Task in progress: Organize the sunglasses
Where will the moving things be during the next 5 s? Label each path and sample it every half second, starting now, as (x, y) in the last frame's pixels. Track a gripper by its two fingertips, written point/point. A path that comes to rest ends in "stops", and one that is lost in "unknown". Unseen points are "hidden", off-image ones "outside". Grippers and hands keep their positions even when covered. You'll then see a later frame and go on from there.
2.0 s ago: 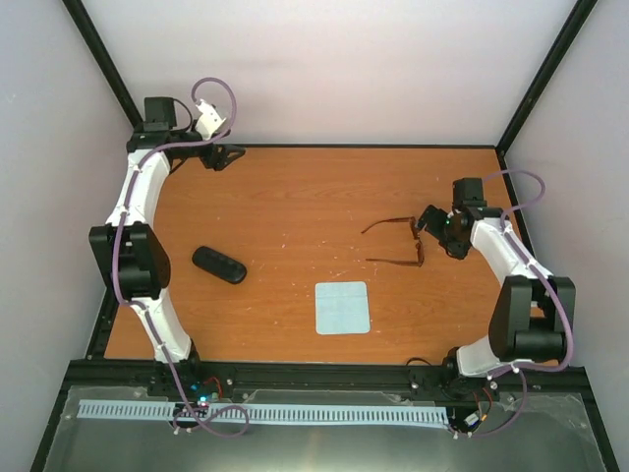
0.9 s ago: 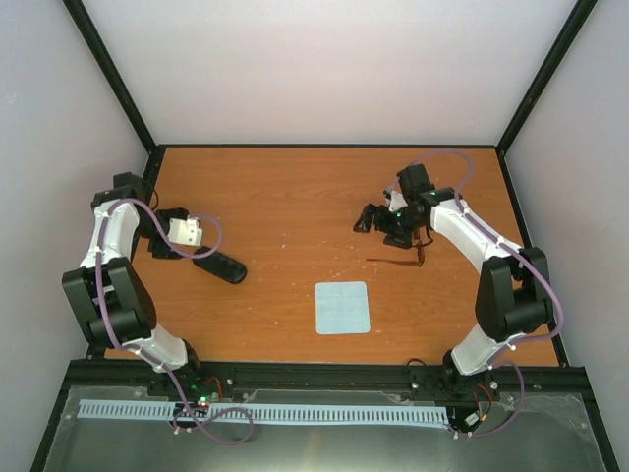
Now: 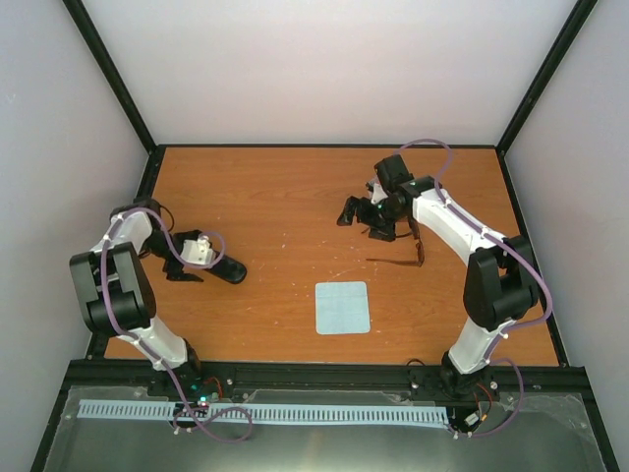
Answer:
robot's left gripper: (210, 251)/(202, 280) (217, 247)/(206, 275) (219, 251)/(207, 278) (222, 249)/(210, 277) (224, 249)/(212, 277) (224, 253)/(212, 280) (225, 253)/(214, 278) (249, 239)/(235, 264) (230, 252)/(216, 275) (227, 254)/(216, 279) (224, 262)/(215, 287)
robot's right gripper: (338, 223)/(369, 236) (339, 229)/(370, 242) (340, 230)/(370, 243) (340, 229)/(369, 244) (339, 227)/(368, 242) (339, 228)/(368, 243) (342, 230)/(366, 242) (336, 208)/(362, 219) (338, 215)/(364, 226) stops

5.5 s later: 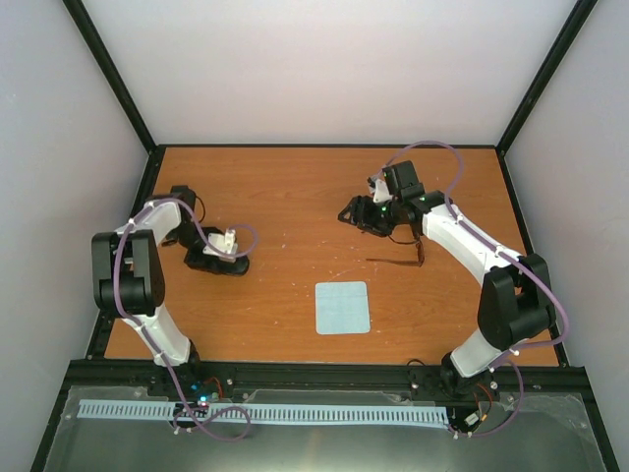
black glasses case: (220, 262) (263, 201) (276, 180) (284, 166) (285, 162) (287, 162) (288, 161) (287, 161) (281, 257) (272, 276) (280, 278)
robot's left gripper: (224, 253)/(218, 272) (265, 198)/(266, 210) (288, 170)/(285, 171) (288, 165)/(285, 166) (290, 161)/(287, 163) (291, 162)/(287, 163) (293, 160)/(289, 162) (293, 160)/(289, 162) (298, 163)/(294, 165) (266, 185)/(267, 192) (247, 246)/(246, 253)
robot's right gripper: (339, 217)/(358, 225) (320, 187)/(338, 197) (287, 182)/(307, 186) (291, 173)/(310, 177) (304, 149)/(310, 154) (294, 153)/(299, 157) (293, 151)/(295, 154) (294, 151)/(295, 154) (293, 158)/(294, 158) (306, 195)/(318, 198) (297, 250)/(306, 250)

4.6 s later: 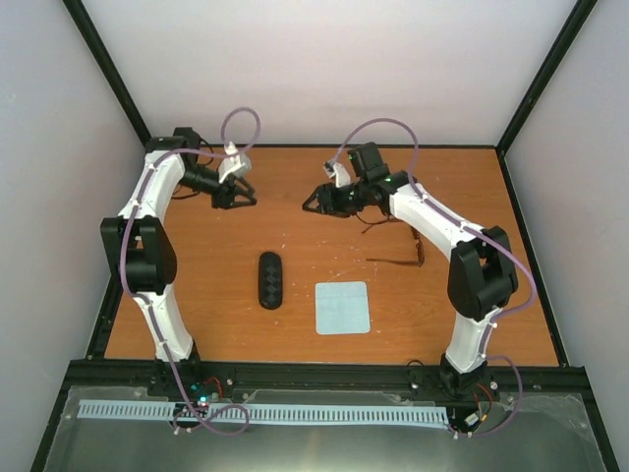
black glasses case: (270, 280) (282, 277) (282, 277) (287, 280) (304, 285) (305, 285) (305, 285) (305, 285) (305, 285) (305, 285) (302, 279)
robot's left gripper: (255, 194)/(257, 203) (248, 256)/(247, 262) (256, 272)/(256, 281) (261, 271)/(262, 276) (287, 286)/(288, 291) (236, 252)/(240, 258) (226, 237)/(231, 242) (225, 231)/(231, 237) (226, 234)/(231, 239) (227, 233)/(232, 238) (233, 234)/(238, 239)
robot's right gripper: (304, 208)/(316, 210) (305, 258)/(313, 258) (314, 254)/(328, 259) (313, 263)/(320, 265) (312, 266)/(327, 270) (300, 271)/(321, 264) (289, 289)/(312, 276) (292, 293)/(316, 279) (295, 293)/(316, 281) (298, 295)/(318, 283) (297, 290)/(315, 280)

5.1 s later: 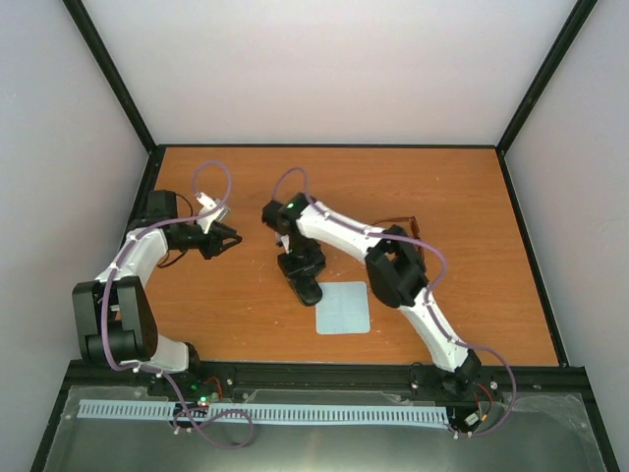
black glasses case: (302, 278) (297, 225) (281, 226) (280, 225) (283, 226) (284, 226) (285, 223) (288, 227) (295, 245) (299, 249) (301, 246)
robot's left gripper: (236, 233)/(241, 239) (264, 227)/(265, 232) (270, 220)/(271, 224) (276, 221)/(276, 225) (276, 226)/(276, 230) (275, 230)/(276, 233) (272, 227)/(274, 239) (255, 219)/(259, 227) (254, 224)/(257, 229) (255, 215)/(259, 221) (256, 215)/(259, 221)
robot's right gripper: (294, 285)/(313, 277) (286, 234)/(298, 238) (276, 227)/(285, 232) (277, 227)/(286, 232) (279, 229)/(289, 235) (284, 224)/(293, 231) (293, 220)/(300, 226) (288, 220)/(293, 225) (296, 242)/(305, 247) (298, 245)/(308, 250) (303, 241)/(313, 246)

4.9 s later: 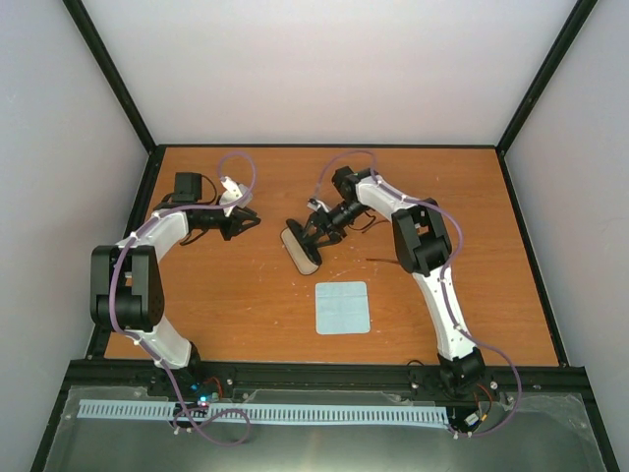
black glasses case: (301, 247) (304, 245) (316, 238) (320, 234) (320, 234) (319, 232) (317, 227) (317, 223) (317, 223) (315, 224) (297, 229)
robot's left gripper: (256, 215)/(259, 221) (257, 216)/(260, 221) (259, 218)/(261, 222) (262, 207)/(264, 210) (274, 202)/(275, 204) (274, 211)/(275, 214) (273, 214)/(274, 217) (272, 216)/(273, 218) (270, 215)/(272, 218) (271, 216)/(272, 218) (270, 223)/(272, 226)
robot's right gripper: (302, 242)/(312, 247) (303, 239)/(318, 246) (314, 221)/(336, 226) (333, 225)/(334, 225) (329, 258)/(330, 258) (325, 265)/(326, 265) (314, 259)/(314, 259) (339, 213)/(340, 213) (353, 222)/(353, 222) (334, 235)/(335, 235) (316, 248)/(317, 248)

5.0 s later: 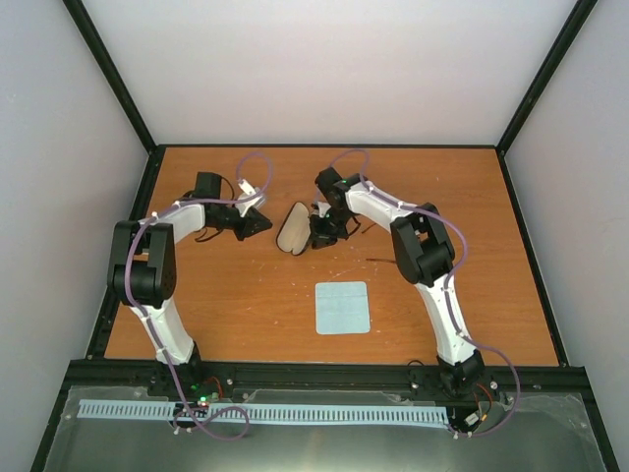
robot's left gripper: (270, 223)/(271, 226) (266, 222)/(266, 223) (263, 239)/(264, 239) (297, 238)/(297, 239) (319, 269)/(319, 269) (316, 273)/(316, 273) (315, 274)/(315, 274) (315, 273)/(316, 276) (322, 285)/(323, 288) stops
robot's right gripper: (313, 248)/(314, 248) (331, 253)/(331, 253) (343, 215)/(344, 215) (367, 237)/(372, 238) (372, 277)/(381, 278) (360, 286)/(370, 287) (359, 285)/(367, 285) (364, 285)/(365, 285) stops

